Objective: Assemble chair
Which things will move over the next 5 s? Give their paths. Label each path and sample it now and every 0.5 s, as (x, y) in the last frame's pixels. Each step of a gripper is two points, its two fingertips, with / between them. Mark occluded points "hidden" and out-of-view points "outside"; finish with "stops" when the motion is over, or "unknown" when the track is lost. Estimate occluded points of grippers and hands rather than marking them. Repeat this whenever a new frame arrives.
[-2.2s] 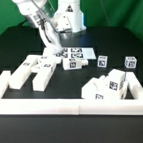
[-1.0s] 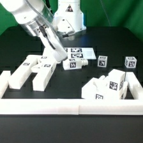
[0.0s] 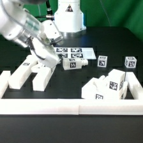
white chair leg: (74, 63) (74, 63) (74, 63) (74, 63) (74, 63) (74, 63) (74, 63) (74, 63) (77, 64) stops
gripper: (53, 47)/(59, 59) (58, 52)/(65, 63) (59, 52)/(67, 64) (57, 54)/(67, 65) (56, 54)/(65, 65) (54, 54)/(63, 65) (58, 58)/(67, 69) (60, 61)/(69, 72) (64, 64)/(68, 68) (65, 66)/(65, 66) (59, 63)/(61, 66)

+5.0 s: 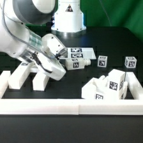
white chair backrest: (34, 70) (34, 70) (34, 70) (34, 70) (34, 70) (34, 70) (34, 70) (34, 70) (34, 70) (31, 70) (31, 70)
gripper: (59, 63)/(61, 66) (53, 55)/(60, 66) (56, 55)/(63, 66) (59, 56)/(66, 67) (61, 58)/(70, 67) (61, 58)/(70, 68) (63, 59)/(72, 69) (63, 62)/(73, 72) (59, 60)/(68, 71) (57, 58)/(66, 69) (61, 56)/(70, 67)

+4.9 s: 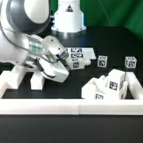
white chair leg: (77, 64) (77, 64) (77, 64) (77, 64) (77, 64) (78, 63) (78, 62) (78, 59) (79, 57) (82, 59) (87, 60)
gripper: (59, 56)/(68, 68) (60, 56)/(70, 67) (64, 55)/(75, 64) (64, 56)/(75, 65) (67, 58)/(78, 67) (71, 61)/(76, 65) (70, 61)/(75, 65) (70, 57)/(76, 61) (71, 53)/(78, 57) (75, 56)/(82, 59) (78, 56)/(87, 59)

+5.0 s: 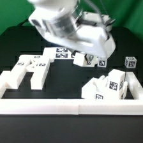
white chair leg: (87, 60) (91, 62) (94, 61) (95, 64) (101, 69) (100, 71) (98, 72) (99, 75) (97, 75) (94, 72) (95, 71)
white chair leg: (116, 83) (116, 83) (116, 83) (116, 83) (116, 83) (119, 83) stops
gripper: (78, 56)/(87, 59) (88, 57)/(98, 59) (90, 55)/(101, 57) (89, 58)/(101, 59) (96, 62)/(108, 62) (94, 63)/(107, 63) (92, 64)/(105, 64) (92, 66)/(105, 66) (92, 66)/(105, 67) (89, 62)/(101, 63) (89, 62)/(102, 63)

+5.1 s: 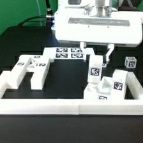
white chair leg: (95, 71) (92, 72) (92, 73) (91, 73) (93, 75) (93, 76) (89, 78) (88, 78) stops
white chair seat: (104, 91) (104, 91) (104, 91) (104, 91) (104, 91) (103, 91) (101, 91) stops
white chair leg: (119, 83) (119, 83) (119, 83) (119, 83) (119, 82) (118, 83) (115, 83) stops
gripper: (90, 61)/(103, 62) (87, 63)/(99, 64) (86, 64)/(98, 65) (86, 64)/(98, 65) (89, 66)/(101, 67) (89, 67)/(100, 68) (84, 69)/(96, 70) (81, 69)/(100, 71) (76, 68)/(102, 71) (76, 56)/(104, 59) (76, 59)/(103, 61)

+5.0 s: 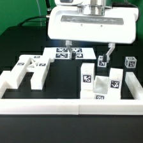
white chair leg: (87, 78) (87, 78) (87, 78) (87, 78) (86, 78) (86, 78) (87, 78) (89, 79) (89, 79) (90, 79) (91, 79)
gripper: (76, 59)/(103, 61) (75, 61)/(101, 62) (73, 69)/(100, 71) (79, 70)/(93, 71) (80, 69)/(92, 71) (81, 69)/(92, 72) (86, 69)/(92, 73) (85, 69)/(93, 74) (79, 68)/(101, 75) (79, 69)/(105, 73) (76, 71)/(103, 72)

